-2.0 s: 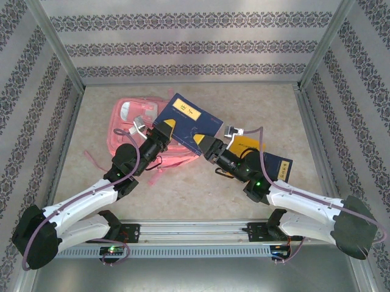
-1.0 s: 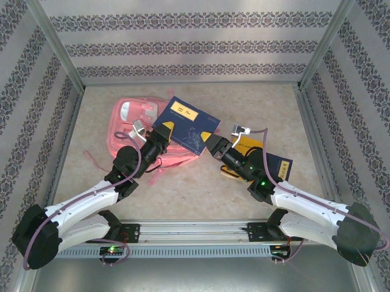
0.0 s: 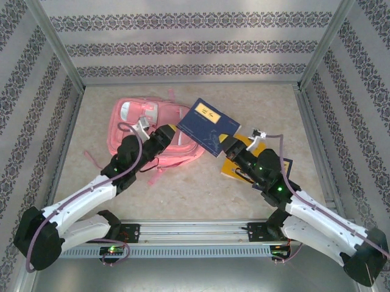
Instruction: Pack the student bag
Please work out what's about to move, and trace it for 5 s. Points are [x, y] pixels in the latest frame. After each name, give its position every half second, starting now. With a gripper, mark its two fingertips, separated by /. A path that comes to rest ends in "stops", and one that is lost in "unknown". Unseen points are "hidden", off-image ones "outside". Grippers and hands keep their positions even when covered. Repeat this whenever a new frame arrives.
pink backpack: [158, 133] [159, 133] [159, 134] [160, 135] [162, 141] [164, 147] [165, 150] [164, 150] [163, 149] stops
navy book with yellow label: [208, 127] [218, 134] [228, 141] [236, 146] [234, 149] [226, 153] [216, 153] [212, 151] [212, 151] [212, 150] [205, 154]
robot's left gripper: [172, 131]/[175, 127] [182, 125]/[190, 124] [179, 122]/[186, 121] [186, 127]/[187, 127] [184, 130]/[184, 130] [181, 132]/[181, 132] [182, 141]/[185, 140] [184, 133]/[194, 137] [203, 146]/[214, 154] [203, 147]/[203, 147] [178, 129]/[178, 129]
robot's right gripper: [221, 136]/[221, 137] [239, 150]/[240, 151] [242, 153]/[243, 153] [244, 153]/[245, 154] [247, 153]/[248, 154] [235, 157]/[236, 158] [223, 151]/[223, 152] [216, 153]/[217, 154] [216, 153]/[216, 154] [217, 152]/[217, 154] [220, 162]/[220, 163]

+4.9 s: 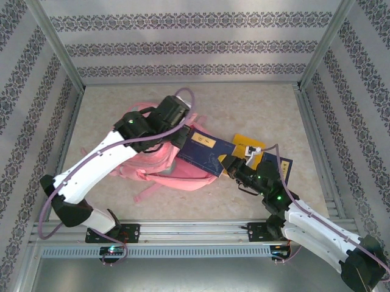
pink backpack: [160, 150] [160, 151] [160, 151] [160, 151] [160, 150] [160, 149] [160, 148] [155, 147] [140, 140] [135, 138] [135, 138]
navy book with yellow label: [206, 152] [202, 161] [190, 147] [176, 141] hidden hidden hidden hidden hidden hidden hidden
yellow book: [243, 159] [243, 159] [243, 159] [243, 159] [243, 159] [243, 159] [243, 159] [243, 159] [243, 159] [235, 156] [225, 157]
robot's left gripper: [183, 130]/[183, 130] [175, 130]/[176, 131] [175, 130]/[175, 130] [175, 129]/[176, 129] [177, 128]/[178, 129] [179, 128]/[179, 128] [182, 131]/[183, 131] [194, 159]/[194, 159] [176, 156]/[185, 158] [178, 138]/[190, 141] [197, 150]/[208, 152]
robot's right gripper: [219, 158]/[219, 159] [215, 165]/[215, 166] [201, 149]/[201, 150] [186, 144]/[187, 145] [167, 138]/[169, 141] [169, 136]/[178, 145] [194, 147]/[203, 154] [242, 146]/[251, 153] [251, 155]/[263, 163] [241, 152]/[253, 157] [228, 156]/[239, 161]

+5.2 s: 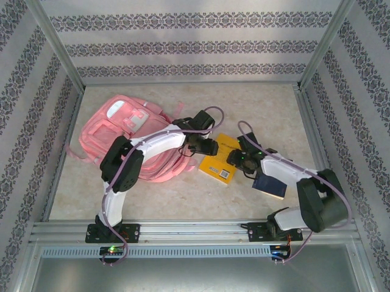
robot's left gripper: [203, 151]/[214, 152] [209, 148]/[218, 150] [210, 152]/[217, 154] [207, 152]/[214, 153] [205, 150]/[212, 151] [202, 151]/[210, 152] [206, 153]/[210, 154] [205, 153]/[210, 154] [205, 153]/[209, 154] [205, 154]/[209, 154] [208, 157]/[212, 157]
robot's right gripper: [231, 160]/[241, 165] [238, 159]/[244, 166] [238, 160]/[244, 165] [231, 161]/[236, 166] [231, 162]/[236, 167] [231, 162]/[236, 167] [230, 161]/[235, 166] [231, 155]/[235, 160] [230, 157]/[234, 162] [230, 148]/[232, 153] [225, 155]/[226, 158]

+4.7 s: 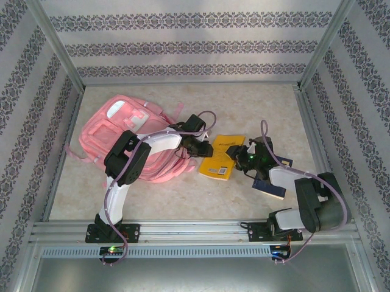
yellow book: [222, 157] [224, 156] [212, 151] [206, 147] [207, 144] [203, 136] [198, 118] [197, 117] [198, 118] [208, 130] [218, 141]
robot's left gripper: [208, 156]/[211, 156] [201, 157]/[210, 157] [194, 142]/[205, 141] [198, 150]/[201, 148] [198, 146]/[198, 145] [194, 139]/[195, 138] [190, 123]/[190, 122] [189, 123]/[189, 122] [189, 121]/[189, 120] [190, 128]/[190, 124] [175, 134]/[185, 134]
robot's right gripper: [225, 152]/[228, 158] [226, 153]/[227, 155] [221, 140]/[222, 141] [209, 147]/[210, 147] [213, 143]/[213, 144] [220, 140]/[221, 142] [208, 143]/[211, 147] [206, 134]/[208, 137] [205, 130]/[206, 132] [209, 130]/[210, 131] [226, 148]/[228, 149]

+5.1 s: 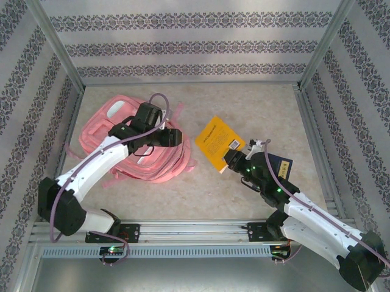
pink backpack: [135, 138] [135, 138] [135, 138] [135, 138] [145, 141] [159, 147] stops
yellow book: [220, 144] [218, 146] [217, 148] [215, 150] [222, 149] [233, 150] [232, 148] [234, 146] stops
robot's left gripper: [169, 137]/[180, 138] [152, 143]/[164, 143] [150, 142]/[161, 142] [156, 145]/[164, 144] [169, 146]/[170, 146] [183, 136]/[183, 136] [179, 134]/[179, 134] [176, 132]/[176, 132] [174, 131]/[174, 131] [173, 131]/[173, 131] [171, 130]/[171, 130]
robot's right gripper: [226, 151]/[227, 153] [223, 155]/[225, 156] [224, 156]/[226, 157] [223, 157]/[224, 158] [226, 156]/[228, 157] [240, 158]/[242, 159] [235, 156]/[237, 157] [241, 156]/[242, 157] [246, 153]/[247, 154] stops

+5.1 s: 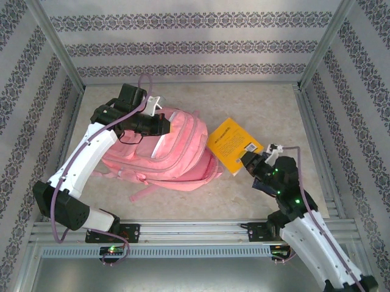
yellow book: [235, 146] [214, 145] [213, 145] [213, 145] [213, 145] [214, 145] [211, 146] [205, 149] [196, 151] [186, 148] [177, 146]
robot's left gripper: [171, 130]/[171, 130] [169, 137]/[177, 137] [190, 141]/[202, 147] [192, 142]/[203, 149] [193, 145]/[204, 151] [197, 146]/[198, 146] [184, 131]/[184, 131] [176, 130]/[177, 130] stops
robot's right gripper: [241, 154]/[242, 156] [222, 152]/[222, 154] [221, 150]/[221, 151] [221, 150]/[221, 151] [221, 150]/[221, 151] [221, 150]/[222, 151] [221, 160]/[222, 161] [219, 164]/[220, 166] [207, 156]/[208, 158] [196, 150]/[196, 152] [178, 147]/[179, 149]

